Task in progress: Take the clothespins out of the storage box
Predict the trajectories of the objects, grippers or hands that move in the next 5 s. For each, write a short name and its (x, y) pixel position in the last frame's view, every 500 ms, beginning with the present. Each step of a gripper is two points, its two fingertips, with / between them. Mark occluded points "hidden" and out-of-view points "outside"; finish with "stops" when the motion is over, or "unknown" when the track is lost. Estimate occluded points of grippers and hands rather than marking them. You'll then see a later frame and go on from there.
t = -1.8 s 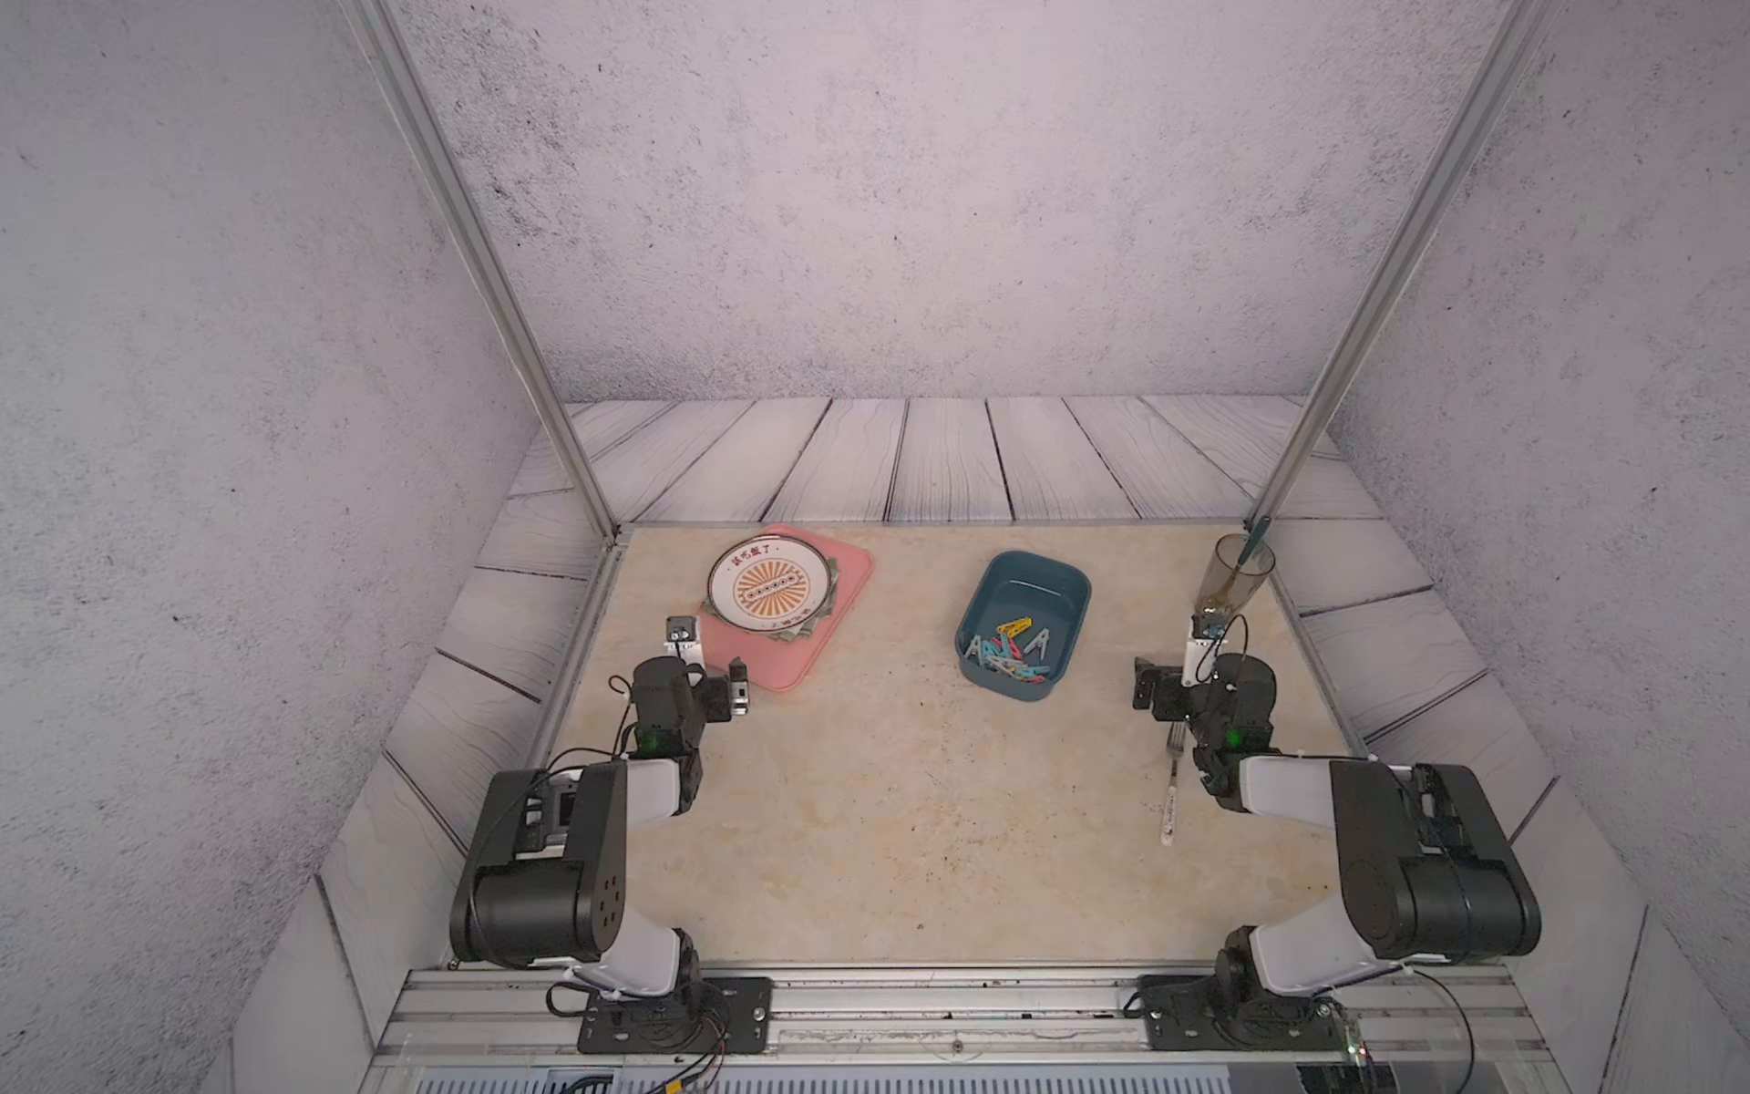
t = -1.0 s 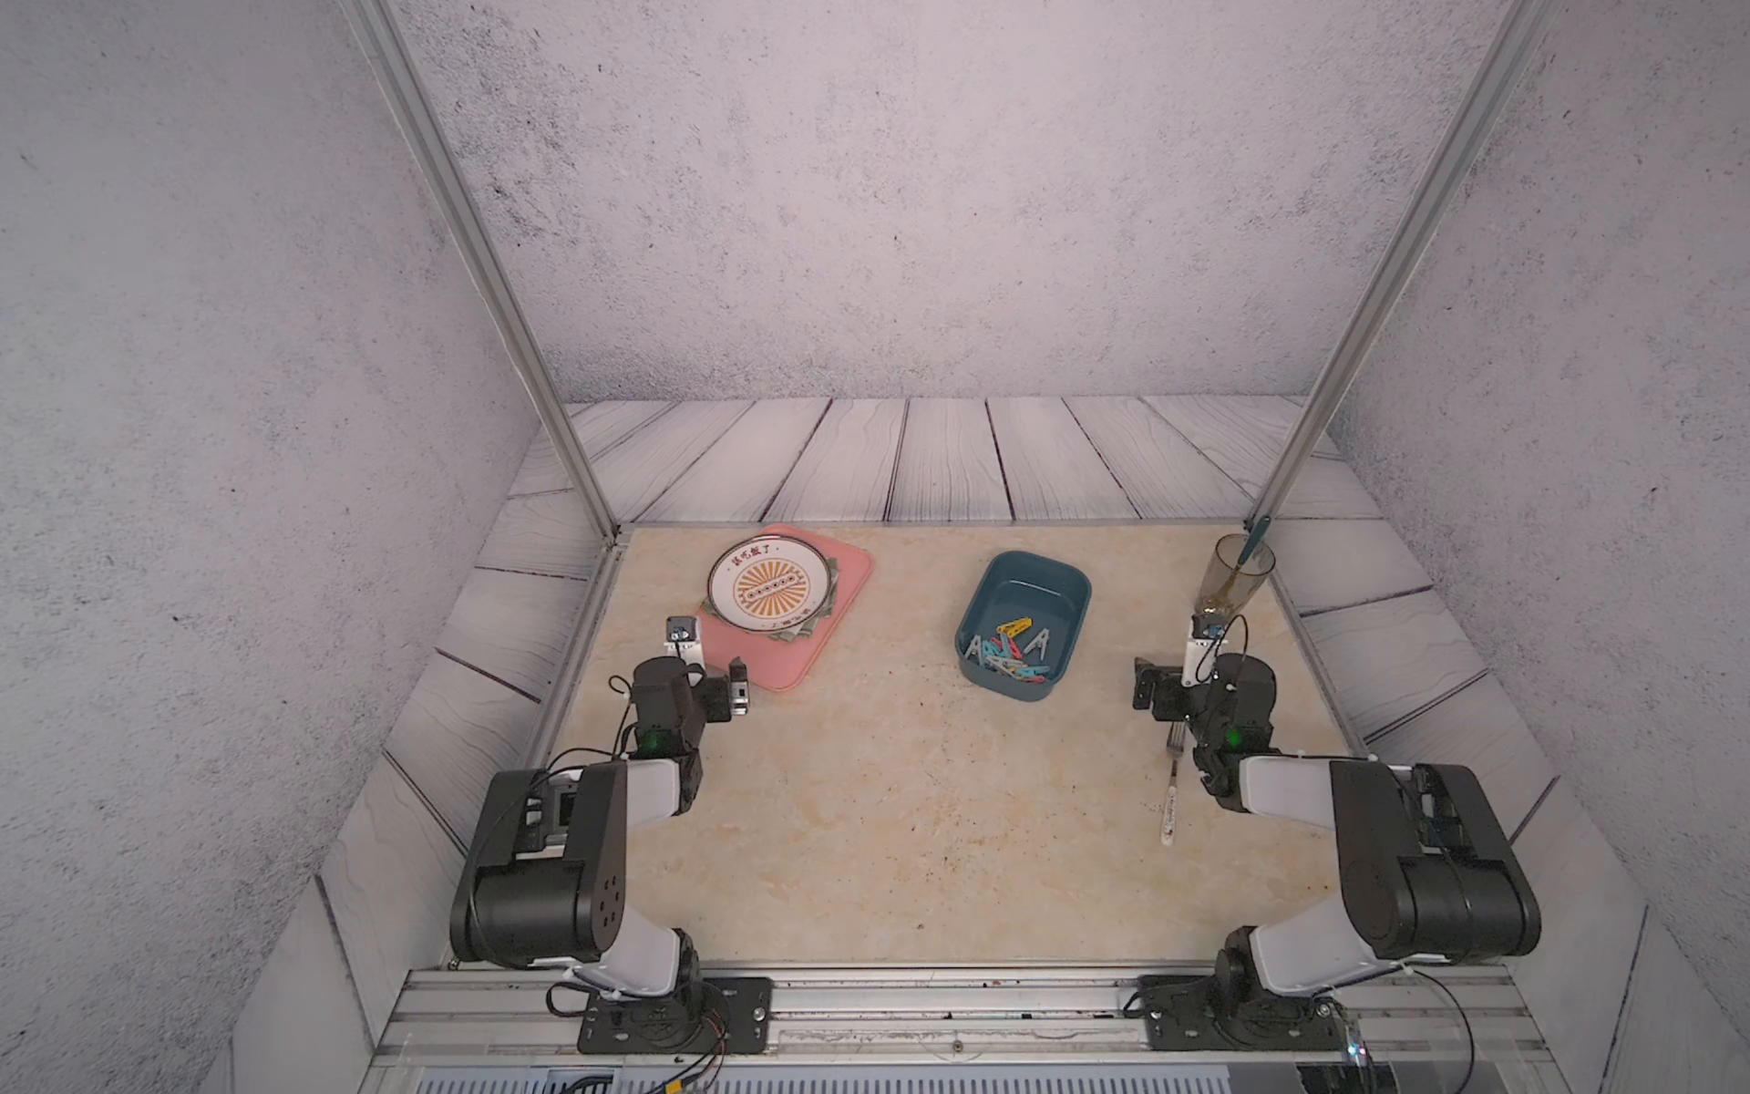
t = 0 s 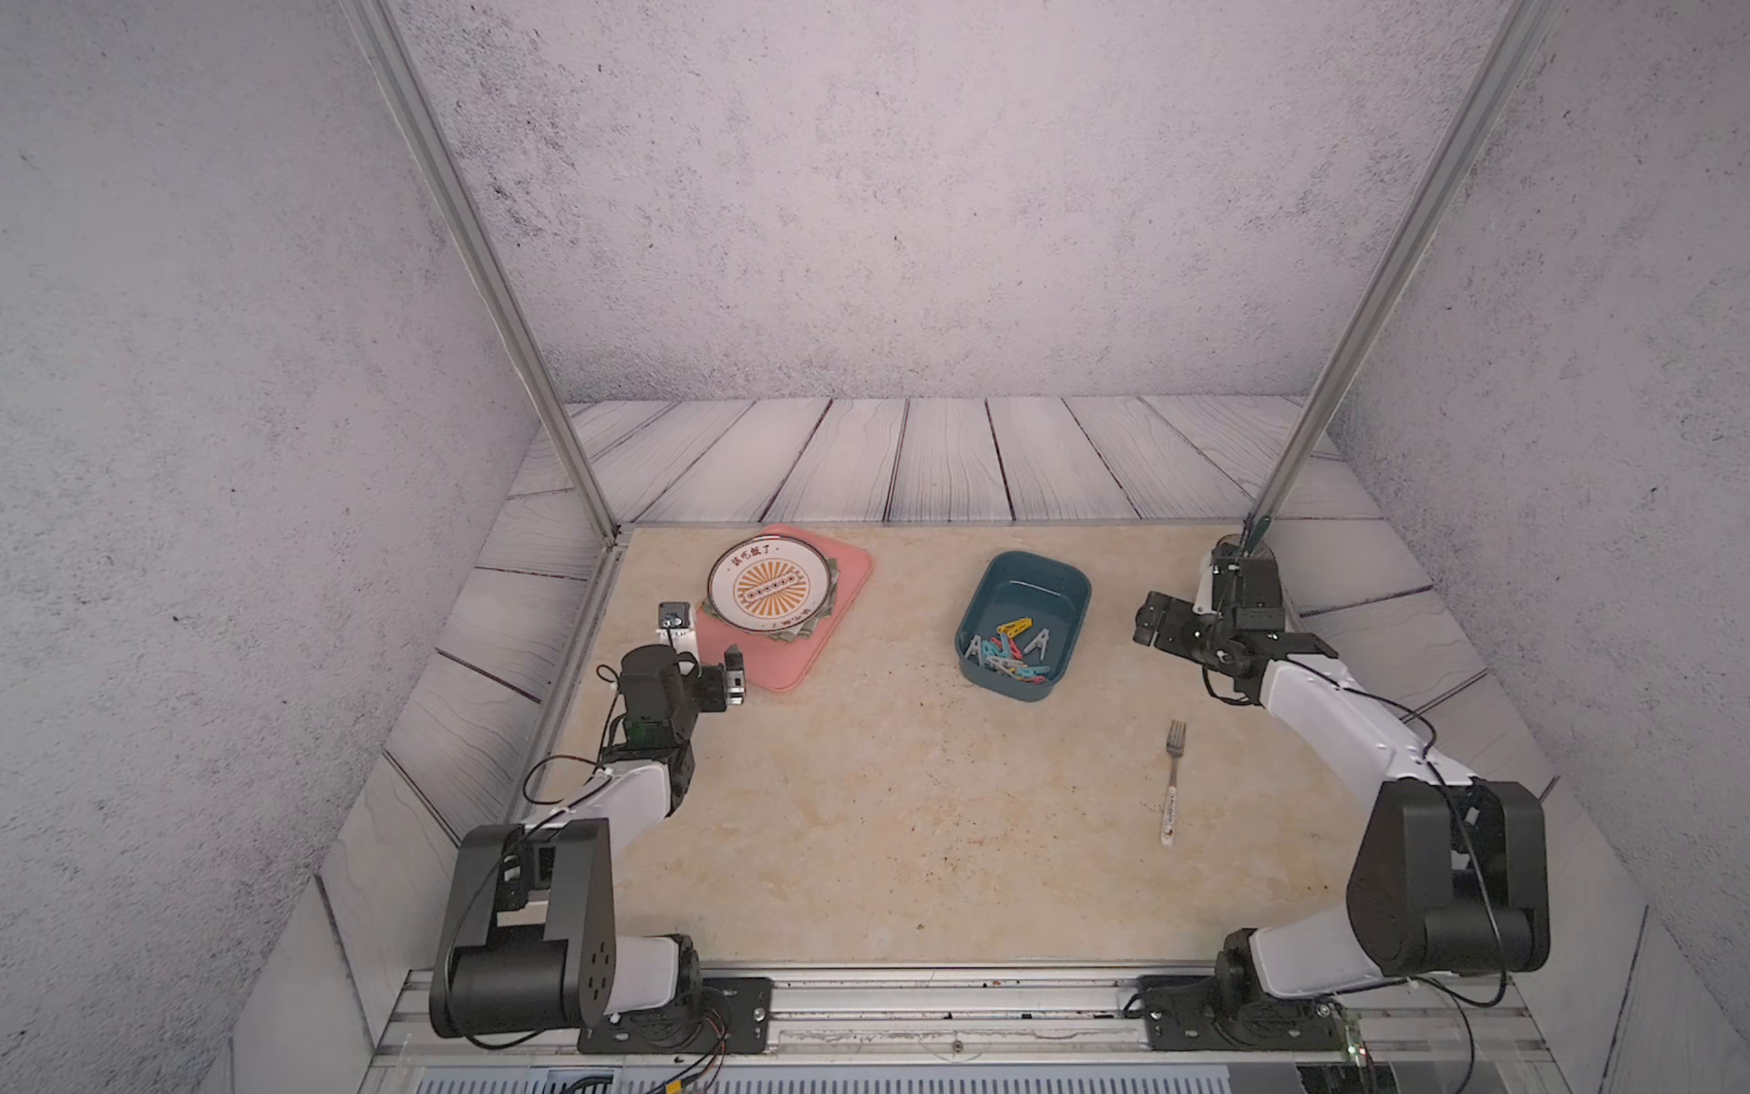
teal storage box: (1023, 624) (1023, 624) (1023, 624) (1008, 644) (988, 705) (987, 752) (985, 766) stops
grey clothespin: (1039, 643) (1039, 643) (1039, 643) (1025, 652) (996, 705) (985, 745) (978, 758) stops
grey clothespin: (1020, 667) (1020, 667) (1020, 667) (1021, 687) (1018, 743) (1027, 769) (1026, 776) stops
red clothespin: (1036, 670) (1036, 670) (1036, 670) (1040, 688) (1041, 734) (1049, 753) (1046, 759) stops
turquoise clothespin: (1028, 662) (1028, 662) (1028, 662) (1031, 680) (1026, 723) (1025, 747) (1019, 756) stops
yellow clothespin: (1012, 629) (1012, 629) (1012, 629) (992, 649) (974, 720) (975, 773) (972, 791) (971, 793) stops
robot's left gripper: (664, 650)/(733, 648) (674, 651)/(743, 656) (670, 656)/(740, 662) (668, 658)/(738, 663) (692, 657)/(758, 671) (747, 651)/(799, 679) (816, 676)/(854, 722) (885, 664)/(908, 716) (962, 692)/(975, 737) (996, 710)/(1004, 740) (990, 723)/(998, 758)
robot's right gripper: (1137, 616)/(1201, 637) (1069, 632)/(1101, 641) (1062, 651)/(1074, 654) (1062, 653)/(1066, 653) (1031, 680)/(1033, 677) (1016, 704)/(1017, 700) (1002, 719)/(1001, 708) (1007, 688)/(1019, 661) (1070, 707)/(1097, 699) (1113, 723)/(1140, 721) (1118, 730)/(1142, 728)

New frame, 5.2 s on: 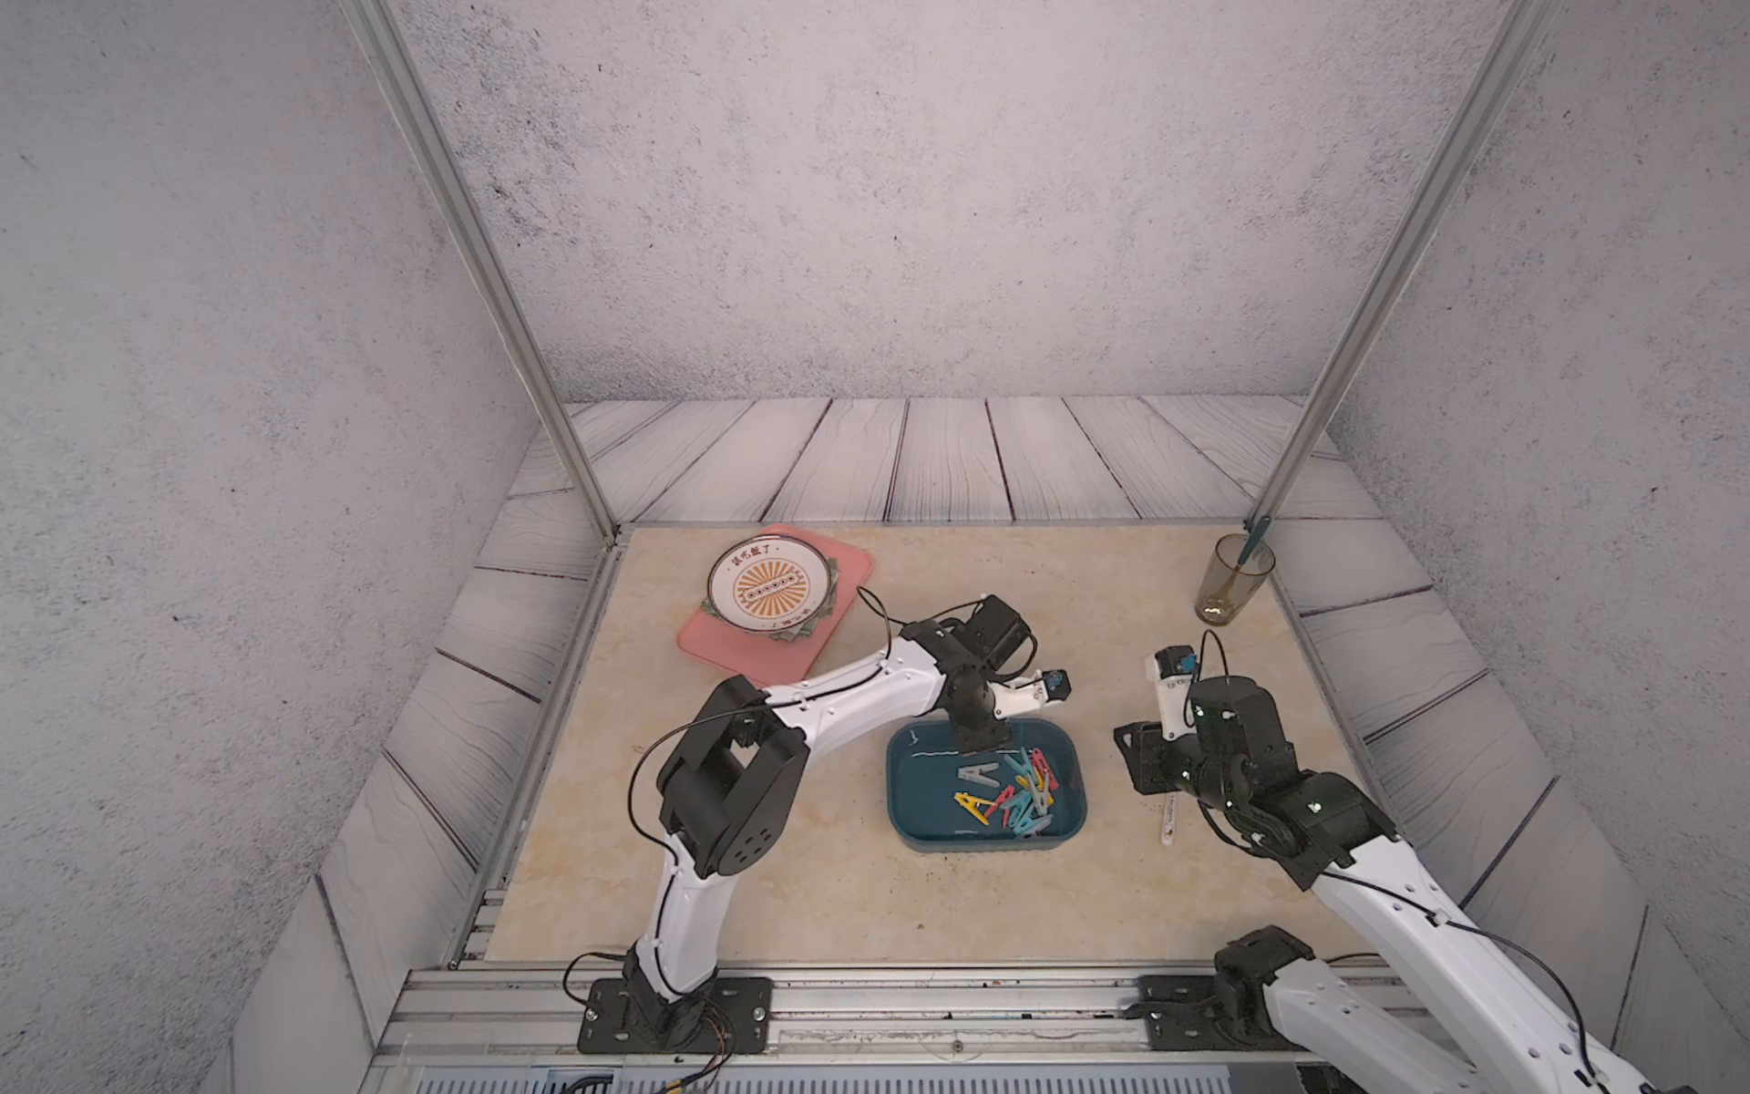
grey clothespin: (979, 774) (979, 774) (979, 774) (979, 774) (979, 774) (979, 774) hidden hidden (774, 744) (774, 744) hidden
robot's left gripper: (991, 712)/(1000, 749) (990, 745)/(997, 781) (980, 750)/(988, 783) (984, 747)/(991, 772) (988, 760)/(992, 772) (989, 729)/(991, 734) (825, 671)/(829, 673) (767, 720)/(771, 721) (767, 730)/(781, 732) (819, 675)/(837, 685) (953, 692)/(970, 711)
robot's right gripper: (1118, 733)/(1142, 731) (1116, 738)/(1140, 736) (1116, 739)/(1138, 737) (1112, 744)/(1133, 741) (1111, 744)/(1131, 742) (1105, 740)/(1124, 738) (1092, 733)/(1110, 731) (1078, 727)/(1095, 725) (1078, 724)/(1095, 722) (1083, 723)/(1102, 720) (1097, 720)/(1116, 717)

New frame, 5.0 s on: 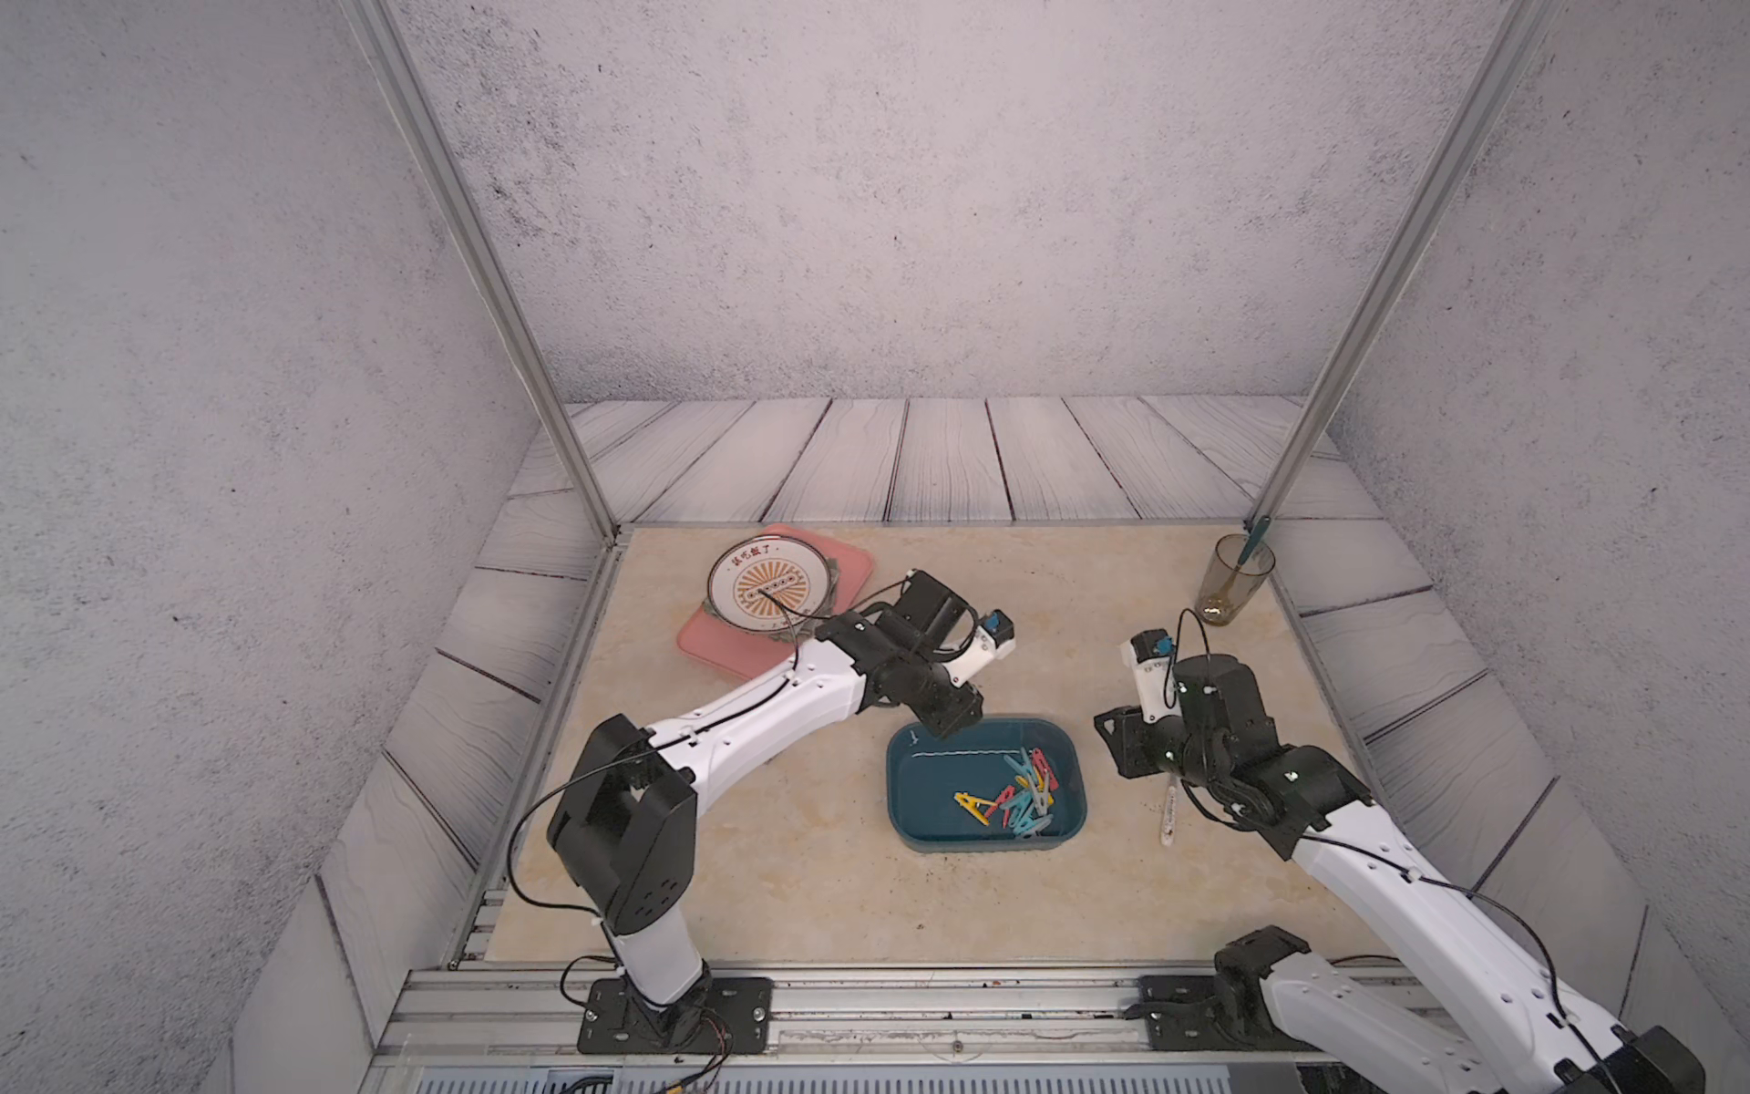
grey clothespin: (1028, 788) (1028, 788) (1028, 788) (1032, 792) (1034, 793) (1024, 779) (951, 735) (864, 700) hidden (831, 736) (831, 736)
robot's left gripper: (962, 698)/(977, 717) (1012, 754)/(1024, 776) (991, 732)/(1003, 754) (936, 712)/(950, 733) (931, 704)/(946, 724) (918, 692)/(934, 711) (866, 684)/(884, 702) (847, 701)/(865, 719) (842, 702)/(861, 721) (823, 705)/(843, 722) (789, 685)/(811, 698)
robot's right gripper: (1098, 721)/(1117, 718) (1102, 737)/(1121, 734) (1052, 765)/(1072, 761) (1028, 778)/(1047, 773) (1022, 776)/(1036, 773) (1029, 775)/(1030, 775) (940, 699)/(941, 698) (835, 691)/(836, 691) (820, 716)/(822, 715) (830, 724)/(844, 720) (940, 708)/(957, 700)

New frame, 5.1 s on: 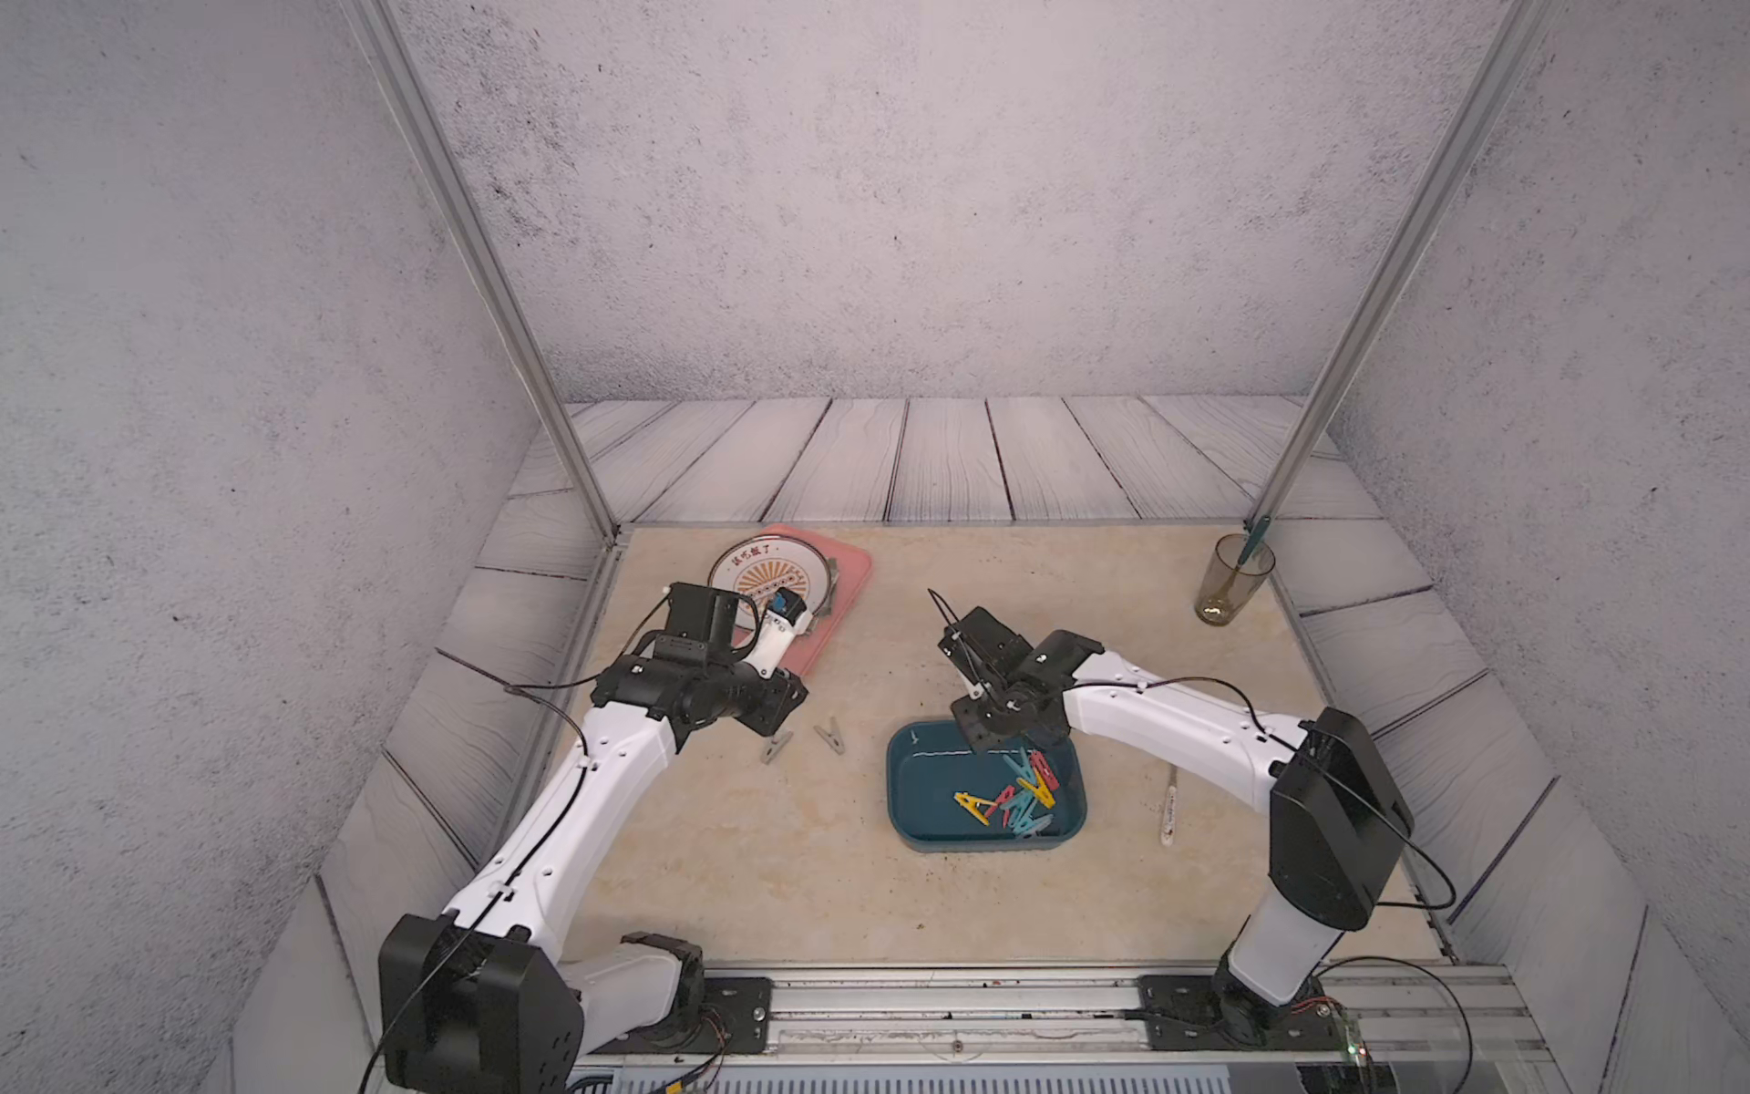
red clothespin: (1047, 771) (1047, 771) (1047, 771) (1047, 771) (1047, 771) hidden (869, 690) (850, 713) stops
robot's left gripper: (782, 682)/(804, 695) (774, 685)/(797, 697) (775, 685)/(798, 697) (775, 685)/(797, 697) (776, 685)/(798, 697) (776, 685)/(799, 697) (775, 689)/(798, 700) (777, 688)/(800, 700) (780, 689)/(803, 701) (792, 694)/(814, 707) (852, 689)/(871, 707)
robot's right gripper: (975, 726)/(993, 717) (1025, 744)/(1045, 736) (1029, 750)/(1047, 741) (1033, 759)/(1049, 751) (1042, 742)/(1047, 740) (938, 674)/(940, 673) (854, 675)/(857, 674) (847, 705)/(851, 704) (859, 706)/(879, 700) (981, 674)/(1010, 664) (1057, 729)/(1089, 723)

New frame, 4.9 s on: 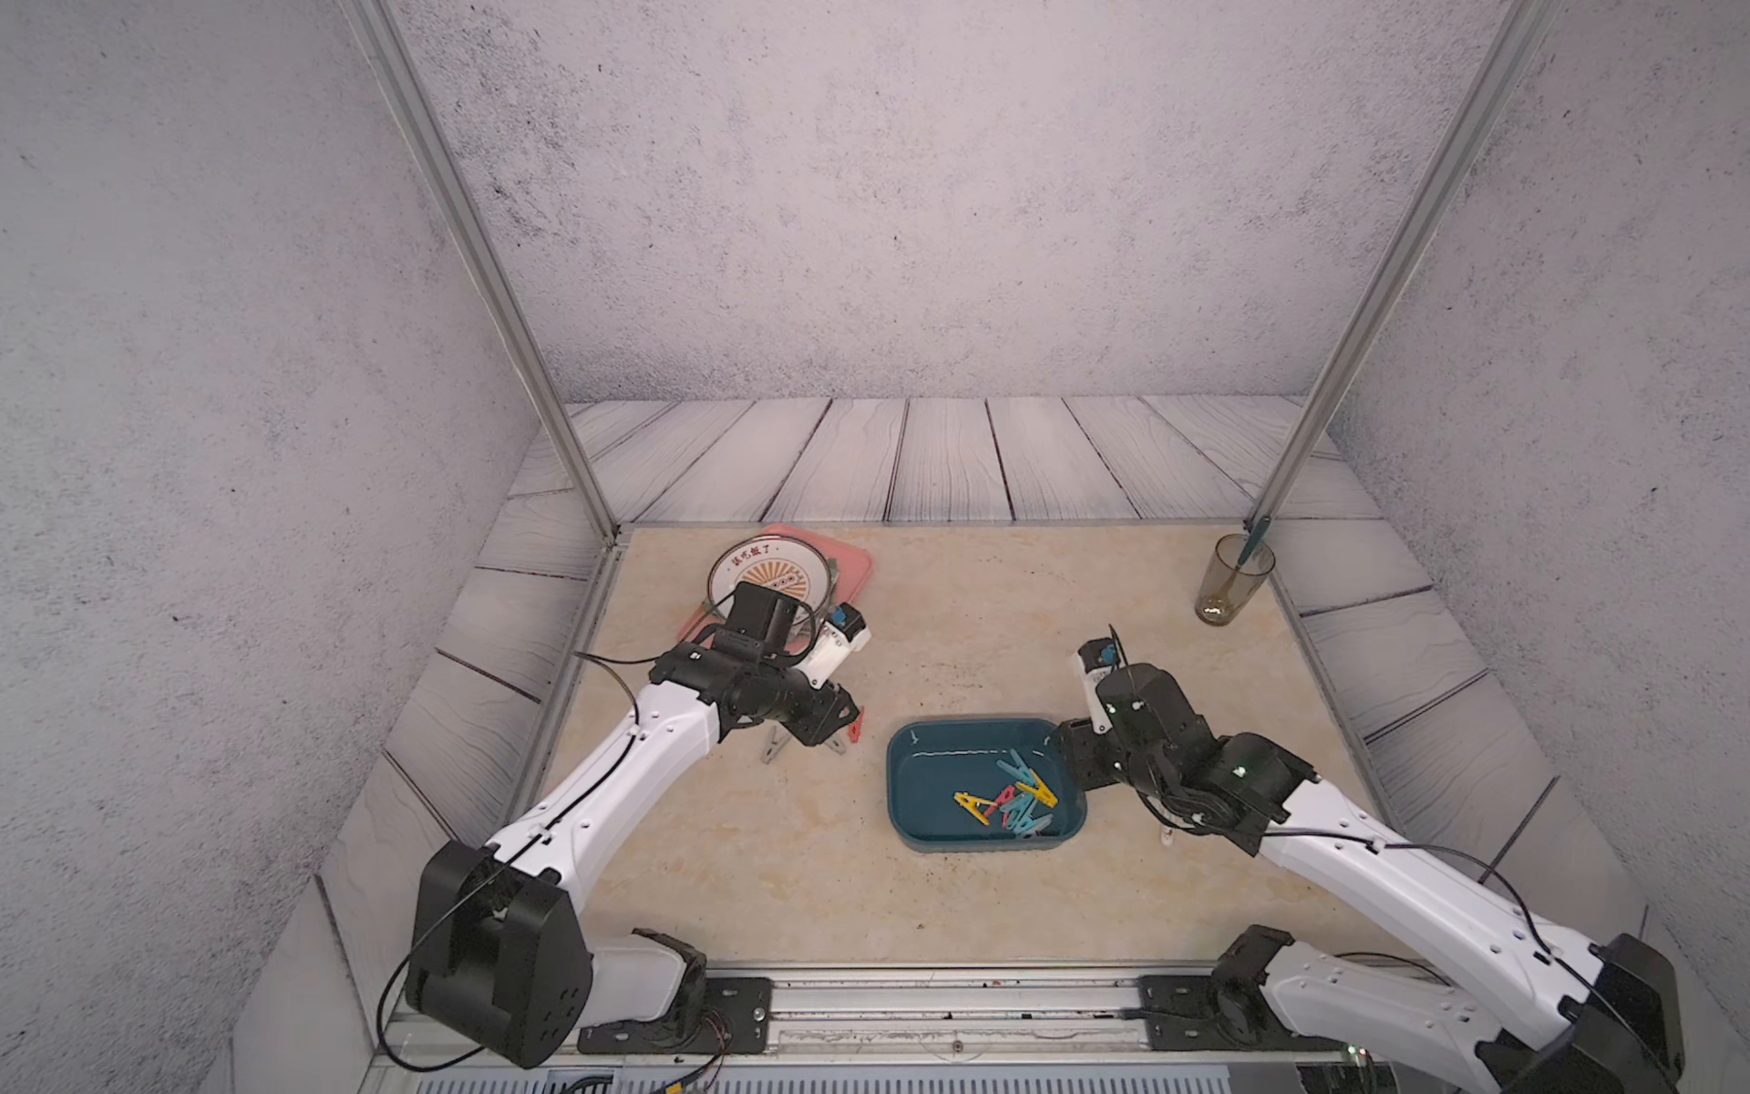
turquoise clothespin: (1020, 769) (1020, 769) (1020, 769) (1019, 768) (1017, 766) (1010, 758) (941, 711) (827, 746) (785, 782) stops
robot's left gripper: (836, 698)/(856, 715) (942, 686)/(951, 713) (994, 745)/(993, 773) (1002, 747)/(998, 772) (1005, 749)/(1002, 768) (1004, 764)/(1004, 769) (924, 716)/(926, 720) (785, 776)/(787, 780) (765, 788)/(774, 800) (766, 757)/(779, 778) (782, 745)/(798, 762)
robot's right gripper: (1054, 735)/(1086, 728) (1061, 732)/(1092, 727) (1082, 738)/(1109, 735) (1089, 746)/(1113, 744) (1092, 749)/(1115, 746) (1092, 750)/(1115, 748) (1082, 752)/(1105, 750) (1049, 772)/(1071, 768) (1017, 766)/(1039, 761) (1013, 742)/(1037, 735) (1041, 778)/(1059, 770)

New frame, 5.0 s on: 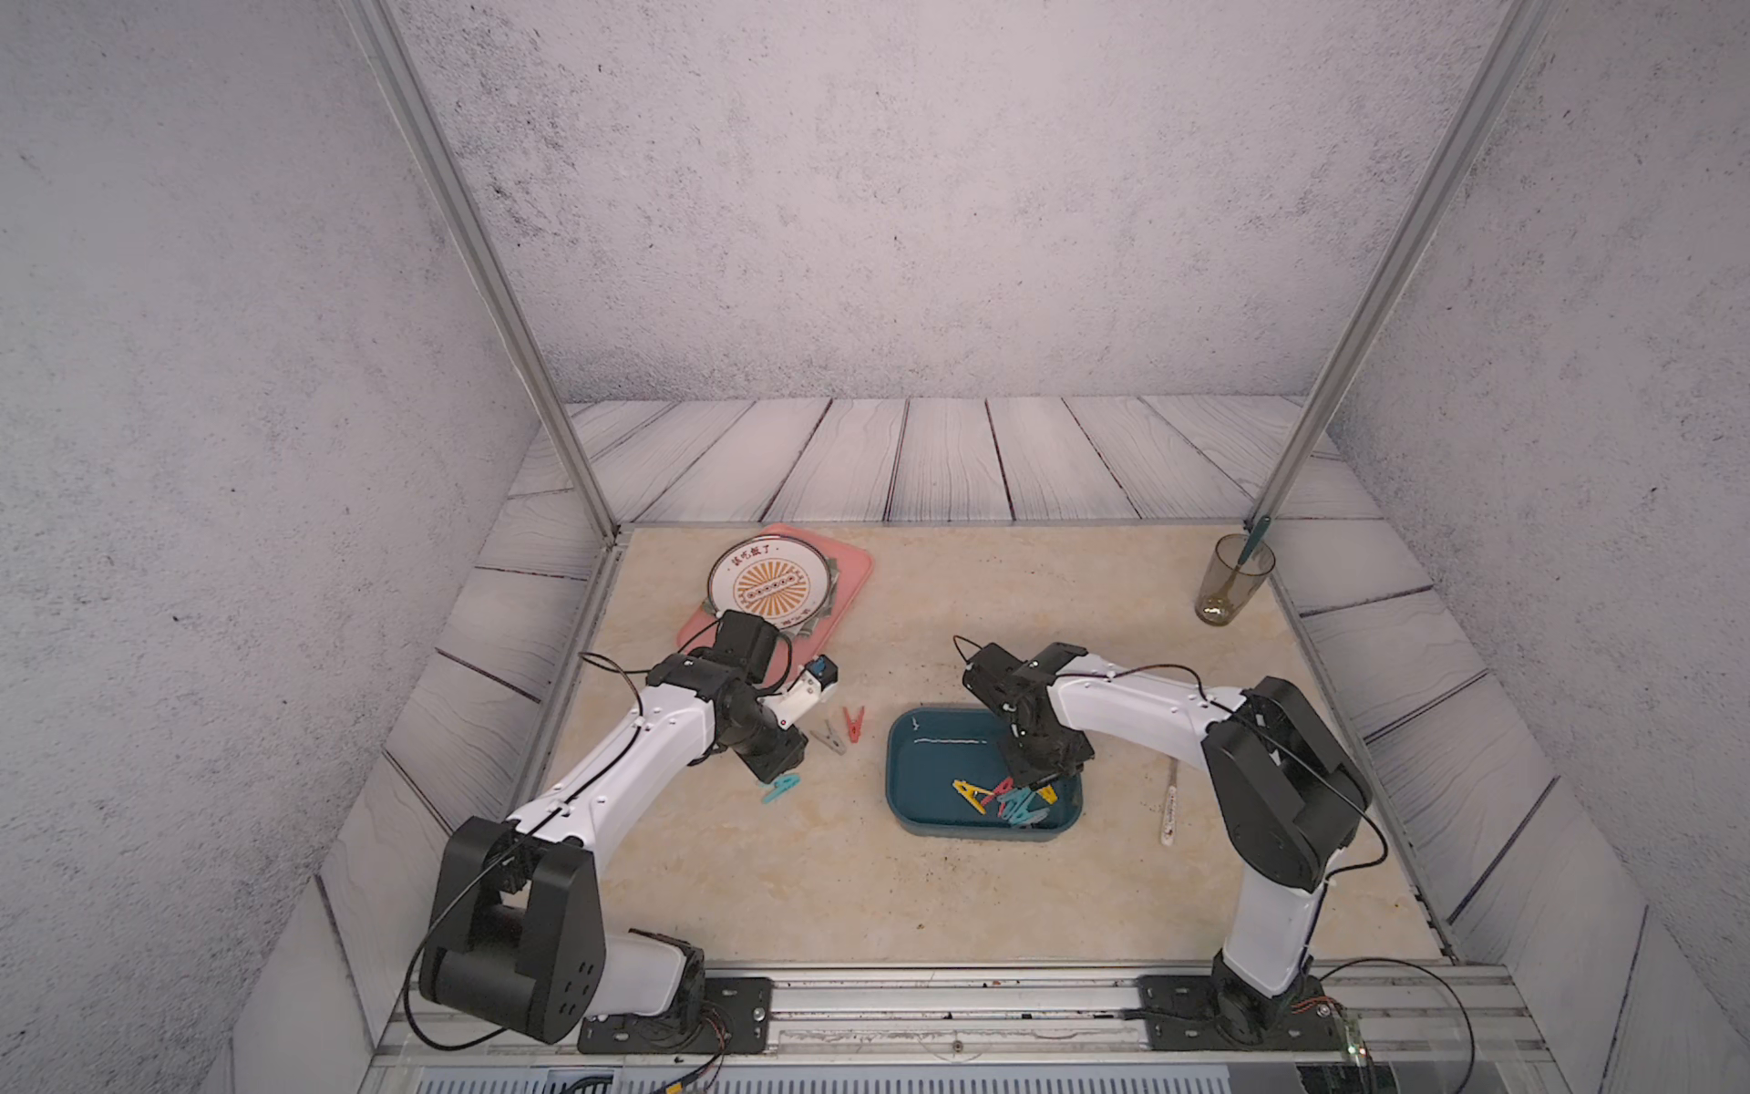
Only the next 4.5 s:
yellow clothespin: (1045, 790) (1042, 785) (1030, 774) (973, 747) (877, 759) (852, 779) stops
robot's right gripper: (1042, 778)/(1059, 771) (1038, 766)/(1052, 760) (1039, 767)/(1040, 766) (960, 718)/(961, 718) (854, 749)/(855, 748) (844, 770)/(845, 769) (839, 759)/(851, 752) (930, 737)/(944, 728) (970, 782)/(986, 763) (976, 802)/(996, 776)

